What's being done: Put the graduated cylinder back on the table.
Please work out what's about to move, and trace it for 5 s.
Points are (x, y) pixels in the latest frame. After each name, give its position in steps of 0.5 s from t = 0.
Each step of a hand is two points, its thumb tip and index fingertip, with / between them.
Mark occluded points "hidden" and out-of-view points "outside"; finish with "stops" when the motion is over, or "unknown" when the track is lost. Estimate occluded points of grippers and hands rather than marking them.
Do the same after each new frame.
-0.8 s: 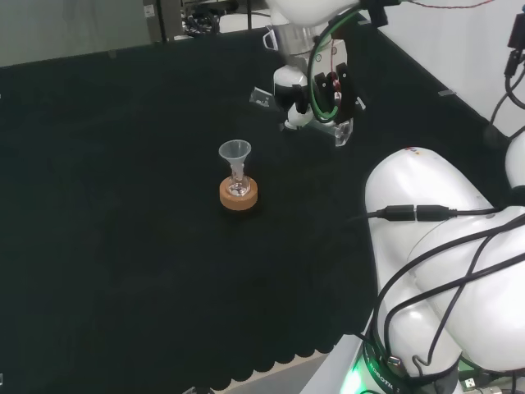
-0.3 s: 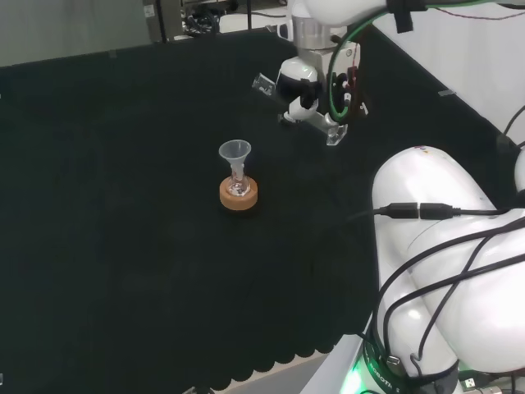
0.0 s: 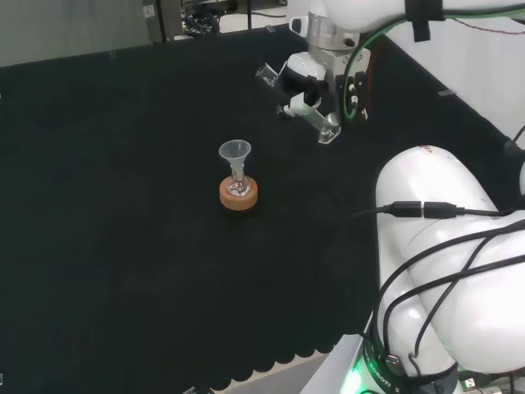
clear glass graduated cylinder: (296, 103) (294, 101) (289, 99) (283, 100) (284, 106) (284, 111) (285, 114) (289, 116) (292, 117) (293, 120) (294, 121)
five-fingered robot hand: (279, 110)/(278, 89) (278, 105)/(279, 85) (273, 101)/(276, 83) (268, 101)/(272, 85) (269, 106)/(273, 90) (270, 111)/(274, 95) (271, 114)/(274, 99) (272, 116)/(272, 99) (271, 113)/(273, 92) (272, 101)/(276, 75) (283, 90)/(289, 62)

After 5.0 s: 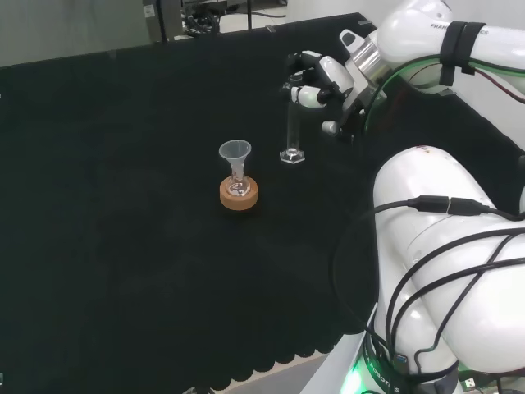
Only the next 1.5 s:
five-fingered robot hand: (283, 90)/(289, 62) (283, 76)/(292, 42) (285, 63)/(292, 27) (286, 55)/(292, 18)

